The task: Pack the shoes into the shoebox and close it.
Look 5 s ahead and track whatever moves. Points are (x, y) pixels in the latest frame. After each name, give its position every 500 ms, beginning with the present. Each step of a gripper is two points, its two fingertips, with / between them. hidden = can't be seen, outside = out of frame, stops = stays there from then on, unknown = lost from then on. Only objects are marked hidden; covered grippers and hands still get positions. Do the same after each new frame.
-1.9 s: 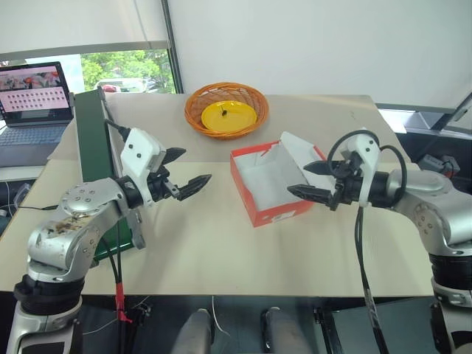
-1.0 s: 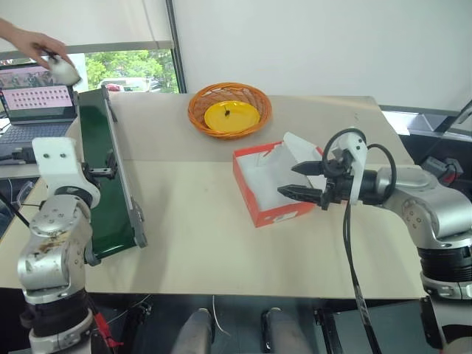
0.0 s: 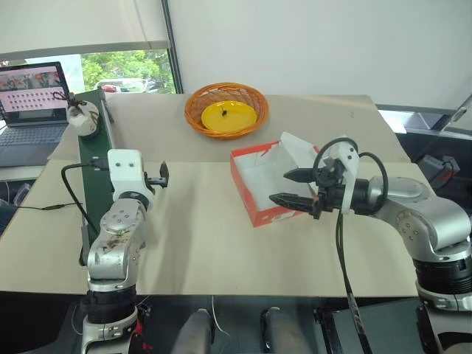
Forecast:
white shoe with brown laces: (84, 118) (88, 139) (90, 158) (104, 157) (168, 93) (243, 84) (269, 104) (278, 123) (279, 160) (280, 174) (276, 176)
left gripper: (164, 161)/(121, 160) (117, 168)/(76, 175) (102, 165)/(69, 172) (114, 160)/(93, 161) (180, 106)/(158, 106) (247, 107)/(228, 101) (270, 128)/(251, 122) (241, 147)/(215, 139) (245, 147)/(216, 139) (245, 146)/(214, 139) (249, 155)/(218, 141)
right gripper: (268, 197)/(283, 176) (255, 203)/(266, 179) (250, 206)/(261, 182) (255, 192)/(267, 171) (259, 139)/(269, 132) (270, 96)/(278, 98) (280, 90)/(289, 92) (283, 105)/(292, 104) (277, 145)/(286, 138) (270, 167)/(281, 157) (259, 164)/(272, 146)

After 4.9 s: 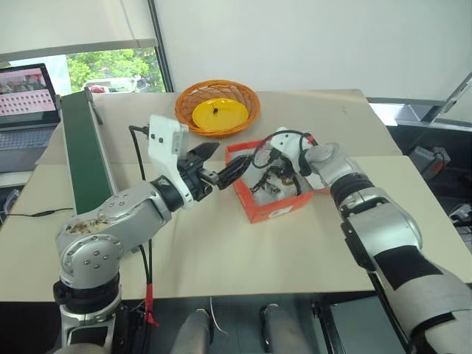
white shoe with brown laces: hidden hidden hidden (77, 101) (78, 120) (80, 138) (84, 157) (127, 141) (197, 119) (245, 124) (251, 129)
left gripper: (251, 156)/(220, 142) (242, 151)/(209, 137) (168, 159)/(129, 155) (111, 168)/(67, 172) (108, 169)/(66, 171) (102, 166)/(63, 166) (96, 167)/(73, 166) (130, 145)/(116, 145) (194, 125)/(182, 127) (242, 130)/(230, 132) (251, 136)/(234, 140)
right gripper: (265, 173)/(277, 157) (232, 125)/(251, 103) (231, 160)/(243, 134) (223, 196)/(230, 167) (215, 198)/(225, 170) (212, 198)/(225, 170) (218, 194)/(232, 167) (220, 174)/(237, 155) (234, 138)/(249, 131) (255, 114)/(264, 114) (253, 123)/(262, 123)

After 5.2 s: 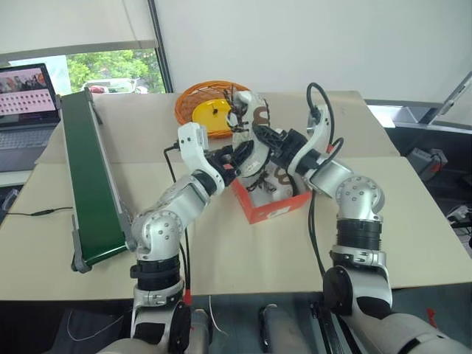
white shoe with brown laces: (251, 133) (263, 151) (263, 167) (260, 175) (259, 183) (255, 182) (253, 185) (254, 184) (252, 185) (249, 184) (248, 184)
left gripper: (253, 141)/(232, 146) (204, 151)/(185, 155) (207, 153)/(188, 157) (211, 158)/(192, 161) (214, 161)/(195, 165) (218, 163)/(200, 165) (230, 173)/(211, 167) (238, 190)/(221, 174) (234, 192)/(220, 172) (229, 189)/(215, 169) (232, 188)/(219, 167)
right gripper: (253, 128)/(262, 128) (266, 144)/(274, 139) (265, 160)/(274, 155) (262, 170)/(270, 164) (258, 179)/(267, 171) (247, 174)/(258, 162) (262, 173)/(276, 156) (322, 187)/(332, 182) (331, 205)/(333, 199) (322, 203)/(323, 195) (312, 186)/(312, 178)

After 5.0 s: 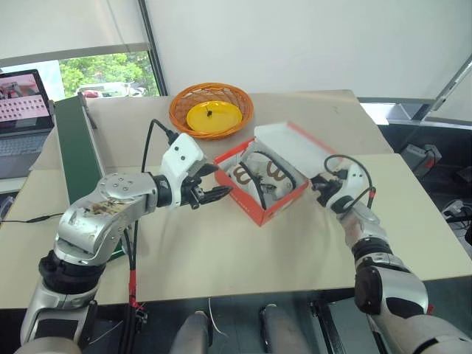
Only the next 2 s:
red shoebox with hinged lid: (268, 173) (262, 180) stops
right gripper: (312, 186)/(312, 178) (271, 184)/(274, 181) (254, 164)/(257, 161) (249, 174)/(253, 169) (255, 170)/(260, 165)

